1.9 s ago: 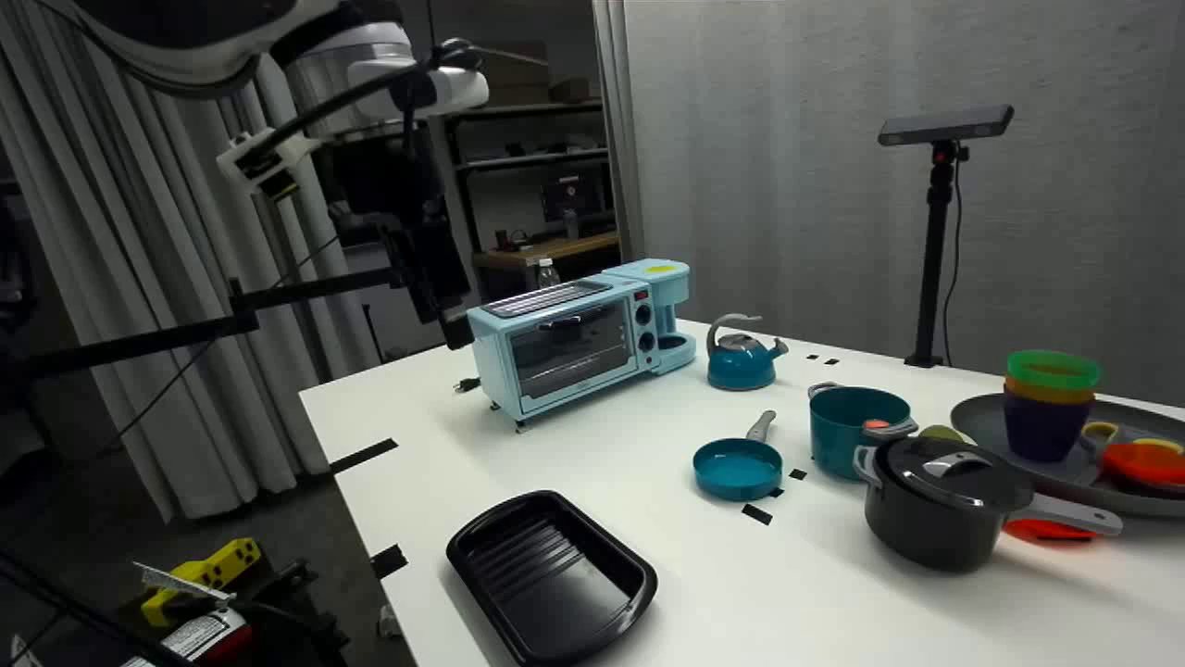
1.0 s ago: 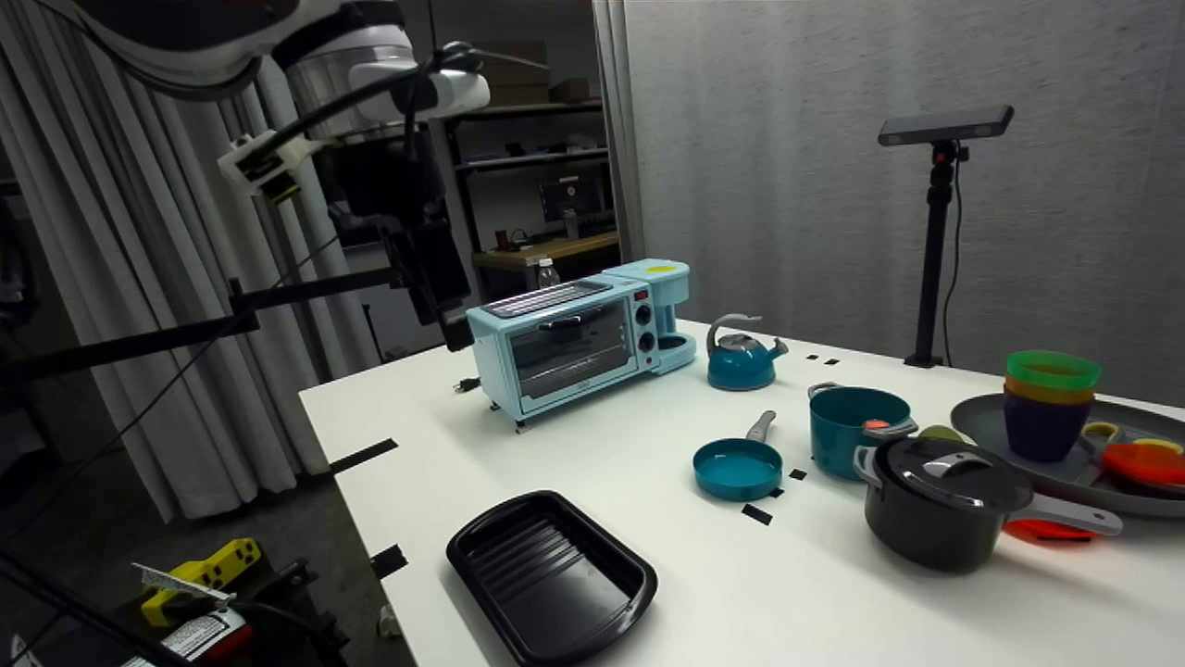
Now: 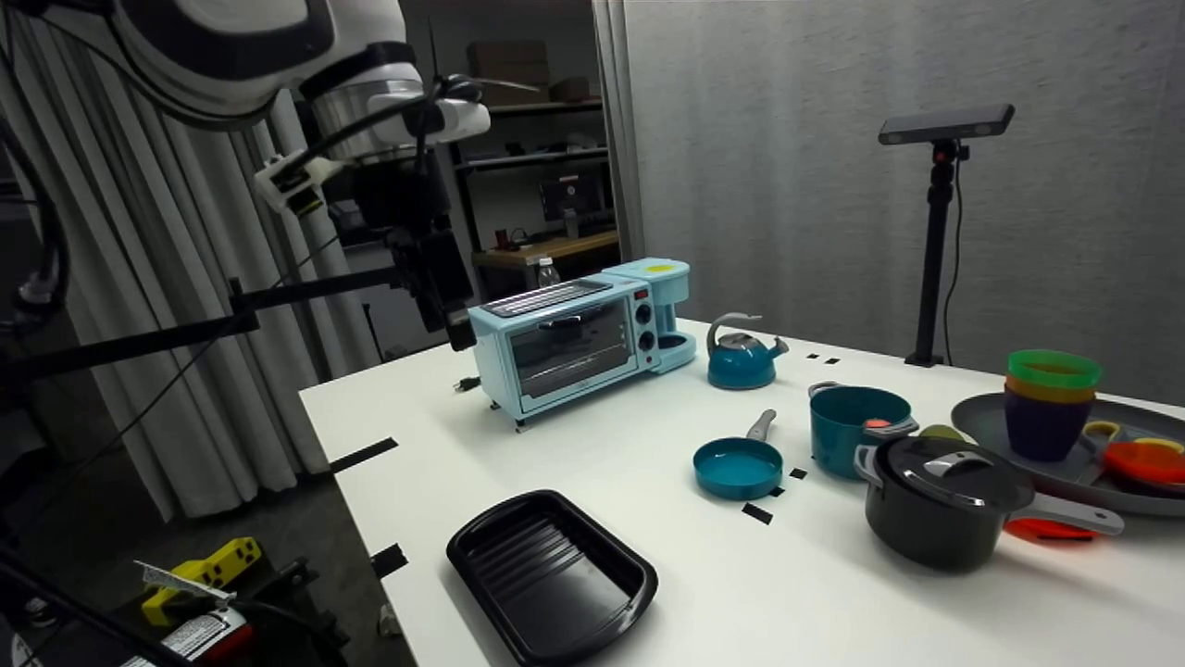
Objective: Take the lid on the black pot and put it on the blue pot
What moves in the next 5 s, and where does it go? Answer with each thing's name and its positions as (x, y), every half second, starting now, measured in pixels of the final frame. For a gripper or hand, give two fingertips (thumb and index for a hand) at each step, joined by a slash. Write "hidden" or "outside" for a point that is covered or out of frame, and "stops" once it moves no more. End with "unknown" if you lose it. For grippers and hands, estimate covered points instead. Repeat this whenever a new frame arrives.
gripper: (465, 345)/(439, 329) (495, 342)/(472, 334) (499, 342)/(476, 335) (528, 351)/(509, 341) (613, 344)/(599, 333) (618, 342)/(605, 331) (667, 377)/(652, 360) (758, 394)/(736, 372) (751, 397)/(730, 374) (822, 428)/(792, 397) (935, 429)/(858, 393)

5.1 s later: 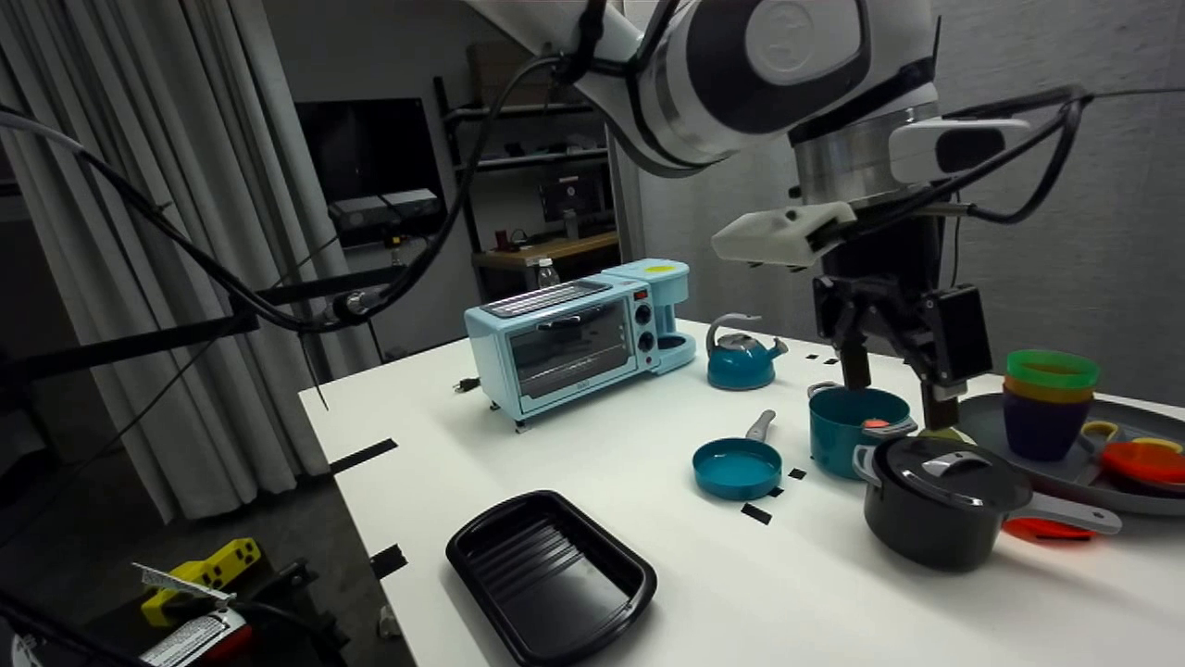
glass pot lid: (954, 474) (954, 474) (954, 474) (954, 474) (954, 474) (954, 474) (956, 475) (969, 475) (955, 452) (913, 390) (843, 349)
gripper: (941, 427)/(862, 391) (940, 423)/(861, 389) (885, 415)/(820, 380) (943, 431)/(870, 394) (985, 453)/(904, 411) (989, 479)/(909, 433) (991, 482)/(933, 447) (986, 471)/(972, 463) (973, 457)/(960, 450) (930, 382)/(918, 376) (851, 338)/(840, 335)

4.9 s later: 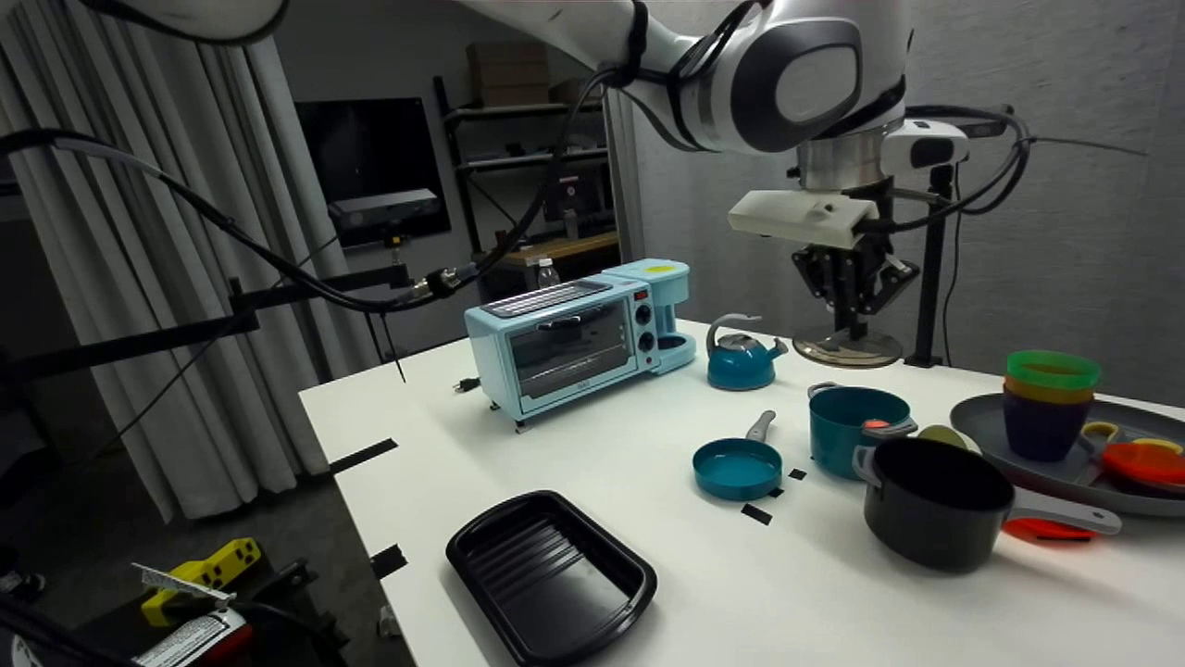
glass pot lid: (848, 346) (814, 364) (837, 378) (856, 392) (894, 417) (873, 405) (859, 404) (856, 401) stops
human hand: outside outside outside outside outside outside outside outside (9, 435)/(13, 442) (50, 430)/(57, 435) (68, 432)/(78, 436)
gripper: (861, 338)/(850, 335) (821, 356)/(811, 353) (844, 368)/(834, 366) (863, 379)/(853, 376) (903, 408)/(891, 405) (885, 397)/(874, 394) (868, 393)/(858, 391) (874, 395)/(852, 389) (889, 396)/(832, 381) (894, 385)/(831, 370) (883, 329)/(818, 320)

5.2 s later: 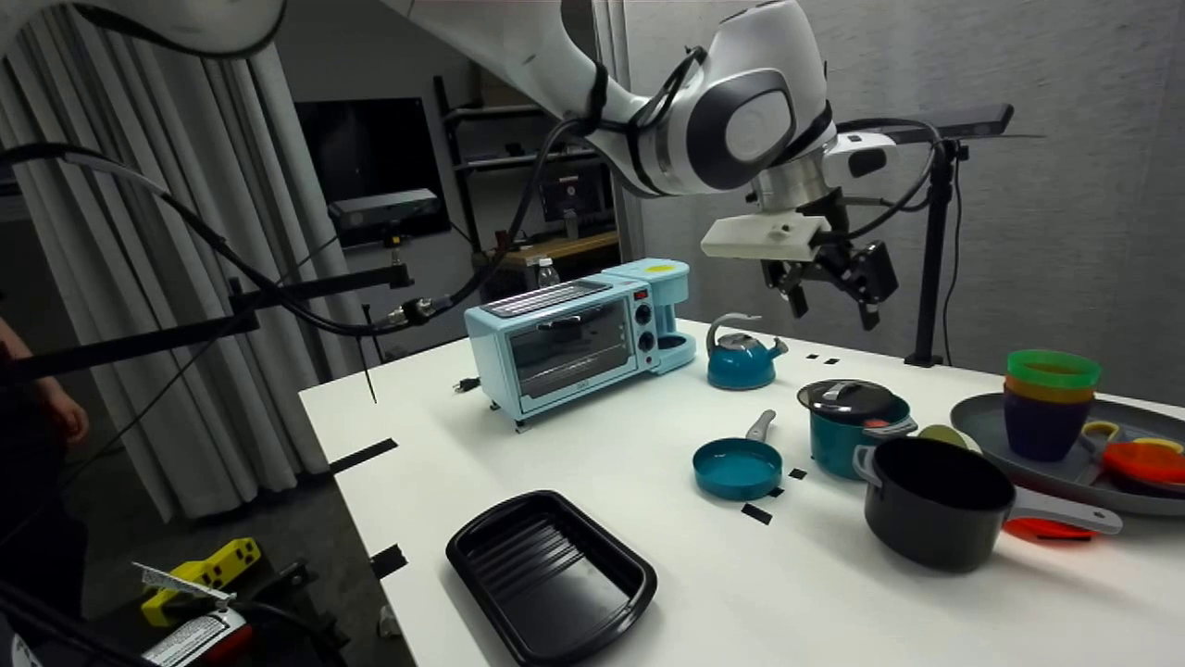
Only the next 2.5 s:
human hand: (68, 435)/(78, 439) (60, 435)/(66, 441) (67, 434)/(76, 438) (59, 418)/(67, 424) (53, 415)/(61, 420) (48, 415)/(55, 419)
gripper: (871, 326)/(806, 316) (824, 347)/(757, 332) (741, 389)/(680, 366) (697, 360)/(638, 337) stops

